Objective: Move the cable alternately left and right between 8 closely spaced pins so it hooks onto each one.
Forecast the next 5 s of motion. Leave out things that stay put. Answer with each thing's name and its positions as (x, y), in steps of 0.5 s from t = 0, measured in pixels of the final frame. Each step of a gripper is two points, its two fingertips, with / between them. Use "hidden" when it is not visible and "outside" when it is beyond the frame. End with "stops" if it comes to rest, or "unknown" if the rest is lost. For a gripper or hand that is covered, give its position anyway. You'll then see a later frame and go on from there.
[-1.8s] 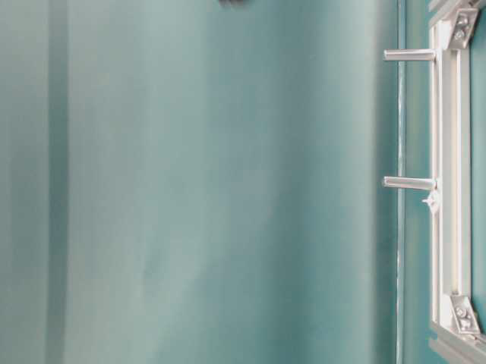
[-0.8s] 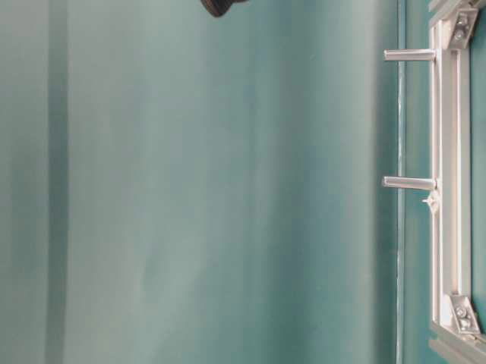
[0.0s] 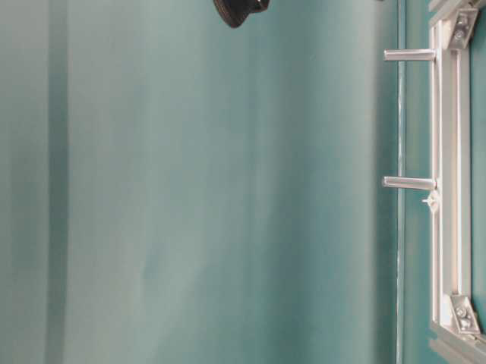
robot's right gripper: outside outside outside (483, 1)/outside (478, 84)/(478, 68) outside outside outside outside outside outside

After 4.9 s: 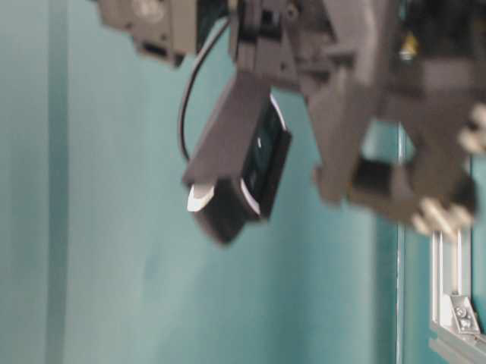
robot's right gripper: outside outside outside outside outside outside outside outside (466, 278)/(464, 260) outside/(484, 354) outside

